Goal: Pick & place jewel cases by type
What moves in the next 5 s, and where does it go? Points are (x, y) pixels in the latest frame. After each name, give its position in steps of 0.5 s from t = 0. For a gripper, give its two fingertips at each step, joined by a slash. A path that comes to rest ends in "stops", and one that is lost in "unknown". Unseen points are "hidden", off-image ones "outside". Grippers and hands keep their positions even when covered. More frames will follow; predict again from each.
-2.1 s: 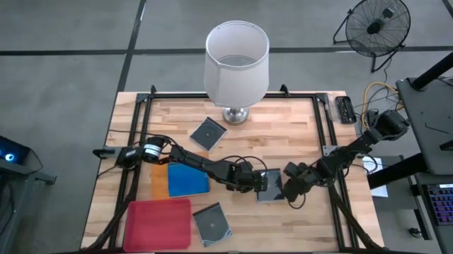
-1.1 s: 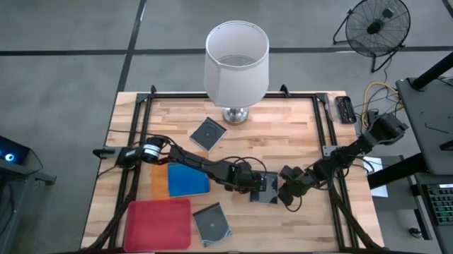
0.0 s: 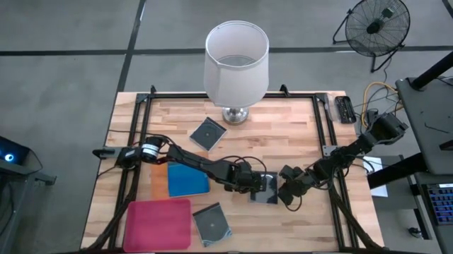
robot's left gripper: (251, 187)/(260, 188) (251, 187)/(260, 187) (251, 188)/(260, 188) (251, 187)/(259, 188) (245, 186)/(254, 187) (249, 187)/(258, 187) (252, 186)/(261, 187) (254, 184)/(263, 184) (255, 184)/(263, 184) (263, 185)/(272, 184) (263, 184)/(271, 184)

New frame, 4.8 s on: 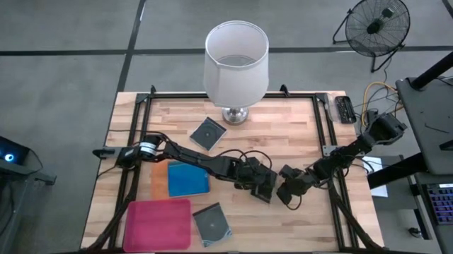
black jewel case with clear lid: (264, 185) (263, 184) (262, 180) (258, 164) (249, 158) (239, 152) (228, 146) (221, 138) (229, 126) (229, 108) (229, 97)
robot's left gripper: (263, 184)/(272, 184) (265, 185)/(269, 185) (265, 185)/(265, 185) (258, 170)/(258, 170) (251, 156)/(251, 156) (247, 152)/(247, 152) (227, 158)/(227, 158) (216, 148)/(216, 148) (225, 135)/(225, 135) (222, 117)/(222, 117) (217, 104)/(217, 104)
robot's right gripper: (278, 189)/(278, 189) (277, 189)/(277, 189) (277, 189)/(277, 189) (277, 189)/(277, 189) (279, 187)/(279, 187) (280, 186)/(280, 186) (280, 187)/(280, 187) (271, 191)/(271, 191) (264, 189)/(264, 189) (271, 153)/(271, 153) (285, 122)/(285, 120)

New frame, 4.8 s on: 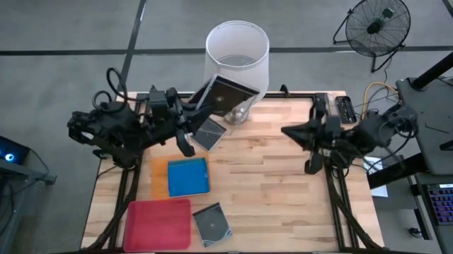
black jewel case with clear lid: (226, 97) (231, 98) (235, 101) (239, 104) (240, 106) (242, 106) (242, 106) stops
robot's left gripper: (216, 105)/(216, 105) (219, 105)/(219, 105) (225, 111)/(225, 111) (227, 112)/(227, 112) (227, 113)/(227, 113) (232, 114)/(232, 114) (232, 114)/(232, 114) (232, 113)/(232, 113) (232, 113)/(232, 113) (231, 112)/(232, 114) (227, 109)/(227, 117)
robot's right gripper: (281, 130)/(281, 130) (285, 120)/(285, 110) (279, 118)/(277, 100) (278, 113)/(276, 96) (274, 110)/(273, 94) (272, 109)/(271, 94) (271, 110)/(269, 98) (270, 106)/(270, 100) stops

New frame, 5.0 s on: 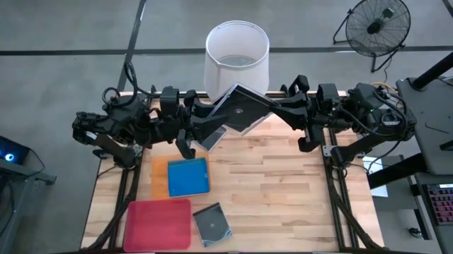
robot's left gripper: (226, 109)/(226, 117) (204, 103)/(203, 111) (211, 111)/(212, 119) (207, 106)/(209, 117) (204, 107)/(206, 121) (206, 109)/(209, 123) (212, 117)/(213, 130) (218, 121)/(220, 134) (219, 126)/(220, 128) stops

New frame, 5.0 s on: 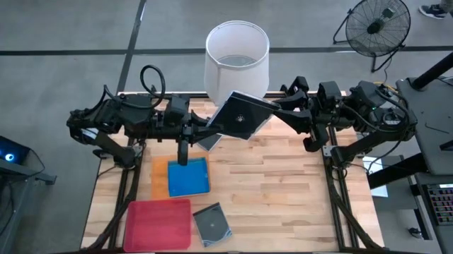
black jewel case with clear lid: (242, 116) (243, 117) (225, 118) (201, 150) (183, 179) (170, 204) (167, 214) (170, 216) (174, 217) (178, 216) (180, 218)
robot's left gripper: (220, 128)/(220, 128) (219, 129)/(219, 129) (203, 130)/(203, 130) (183, 159)/(183, 159) (164, 193)/(164, 194) (153, 220)/(153, 220) (152, 222)/(153, 222) (155, 226)/(156, 226) (160, 227)/(161, 227) (167, 224)/(168, 224) (165, 225)/(169, 227)
robot's right gripper: (274, 111)/(272, 104) (293, 105)/(289, 92) (313, 103)/(308, 91) (295, 113)/(292, 102) (282, 120)/(280, 110) (281, 121)/(278, 110) (281, 121)/(279, 110) (280, 118)/(279, 108) (280, 116)/(279, 108) stops

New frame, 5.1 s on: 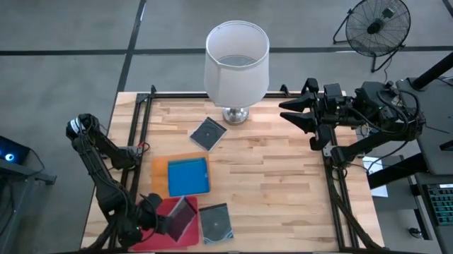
black jewel case with clear lid: (180, 219) (176, 221) (172, 222) (168, 224) (168, 224) (168, 224) (171, 223) (174, 222) stops
robot's left gripper: (165, 227)/(169, 228) (162, 233)/(167, 235) (162, 234)/(165, 236) (170, 230)/(170, 230) (171, 233)/(171, 233) (176, 239)/(176, 239) (179, 234)/(179, 234) (186, 232)/(186, 232) (181, 228)/(181, 228) (206, 220)/(206, 220) (225, 209)/(225, 209)
robot's right gripper: (280, 114)/(279, 106) (280, 114)/(279, 106) (280, 114)/(279, 107) (280, 113)/(279, 107) (278, 111)/(278, 107) (278, 110)/(278, 107) (277, 110)/(277, 108) (277, 112)/(277, 109) (277, 113)/(277, 110) (277, 130)/(277, 127) (285, 143)/(285, 140)

